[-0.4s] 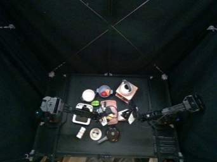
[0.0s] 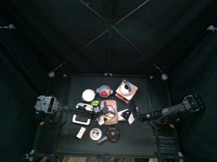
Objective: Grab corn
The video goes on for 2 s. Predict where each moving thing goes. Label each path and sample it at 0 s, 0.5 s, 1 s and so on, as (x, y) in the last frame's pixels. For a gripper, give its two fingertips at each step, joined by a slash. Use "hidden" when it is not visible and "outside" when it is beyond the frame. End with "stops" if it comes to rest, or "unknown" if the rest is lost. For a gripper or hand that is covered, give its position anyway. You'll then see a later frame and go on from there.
left gripper: (106, 120)/(104, 112) (93, 121)/(93, 113) (84, 119)/(82, 111) stops

